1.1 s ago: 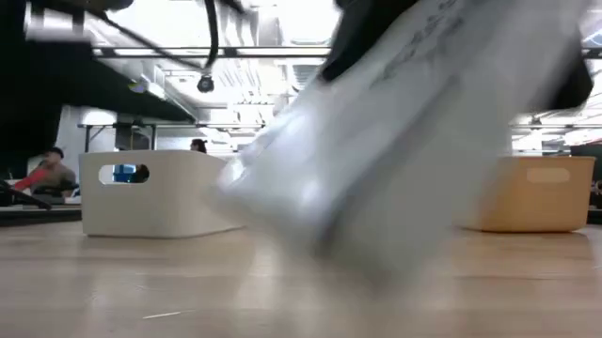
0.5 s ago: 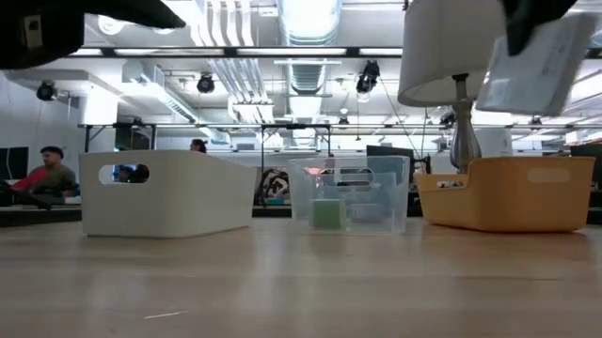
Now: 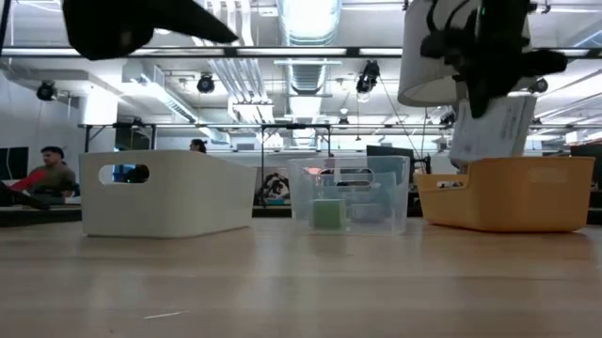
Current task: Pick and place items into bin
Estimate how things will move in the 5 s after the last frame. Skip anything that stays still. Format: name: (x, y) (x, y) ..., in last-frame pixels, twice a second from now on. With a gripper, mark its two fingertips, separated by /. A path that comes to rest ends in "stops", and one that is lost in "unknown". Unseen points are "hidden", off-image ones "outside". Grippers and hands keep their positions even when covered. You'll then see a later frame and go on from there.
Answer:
white plastic mailer package: (493, 137) (496, 162) (499, 182) hidden hidden hidden hidden hidden hidden hidden hidden
robot's left gripper: (236, 23)/outside (238, 67)/(257, 34) (232, 78)/(252, 45) (243, 52)/(261, 16) outside outside outside outside outside outside outside
robot's right gripper: (475, 117)/(477, 118) (466, 159)/(470, 160) (472, 158)/(493, 158) (442, 76)/(460, 83) outside outside outside/(445, 7) outside outside outside (513, 7)/(489, 30)

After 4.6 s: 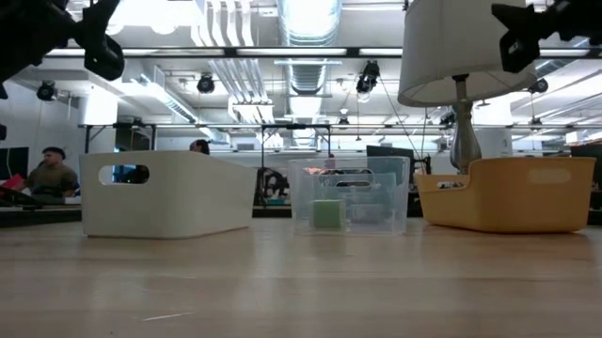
robot's left gripper: outside (131, 12)/outside (155, 78)/(146, 60) (139, 62)/(119, 47) stops
robot's right gripper: outside/(491, 2) (510, 19)/(487, 41) (500, 45)/(480, 64) stops

